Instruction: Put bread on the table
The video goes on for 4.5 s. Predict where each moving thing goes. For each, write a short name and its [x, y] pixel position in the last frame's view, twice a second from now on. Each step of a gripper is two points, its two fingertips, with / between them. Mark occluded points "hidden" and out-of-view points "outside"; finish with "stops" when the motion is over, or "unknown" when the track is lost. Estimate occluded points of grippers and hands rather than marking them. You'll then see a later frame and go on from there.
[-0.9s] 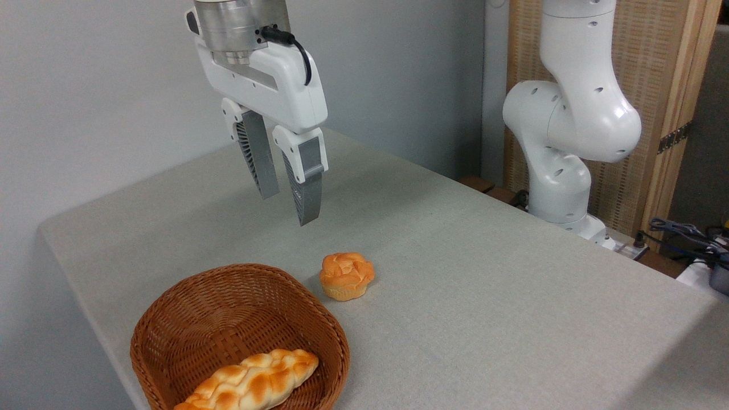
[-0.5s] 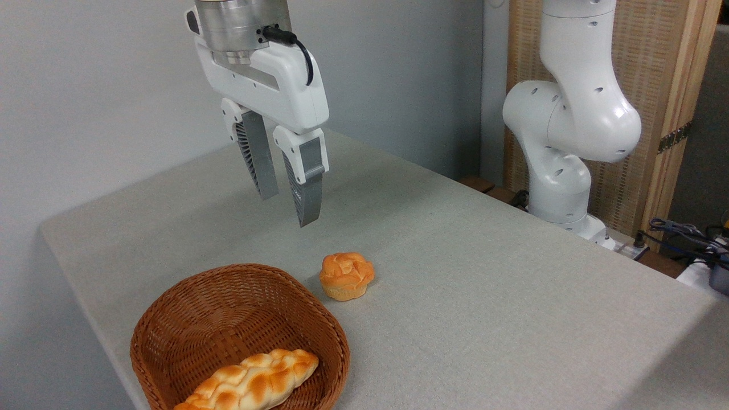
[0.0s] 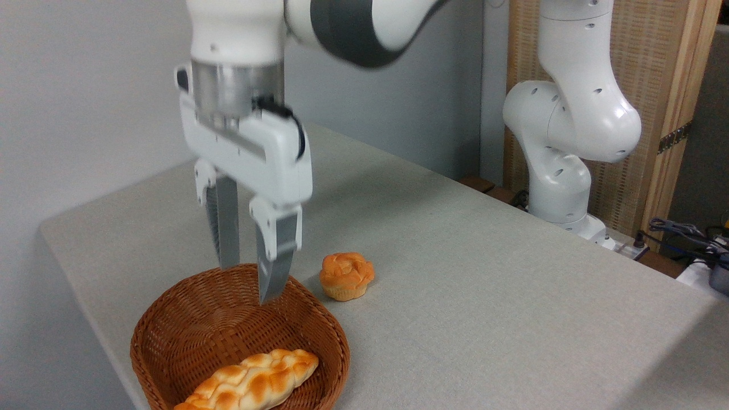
braided bread loaf: [246, 385] [246, 385] [243, 386] [240, 379] [216, 340] [280, 308] [404, 279] [421, 298] [439, 317] [439, 317]
robot gripper: [229, 266]/[270, 301] [233, 350]/[272, 387] [231, 387]/[265, 409] [228, 383]/[245, 399] [209, 331]/[226, 345] [273, 296]/[288, 308] [393, 273]/[404, 282] [382, 252]/[404, 268] [371, 231]/[404, 254] [309, 208]/[346, 234]

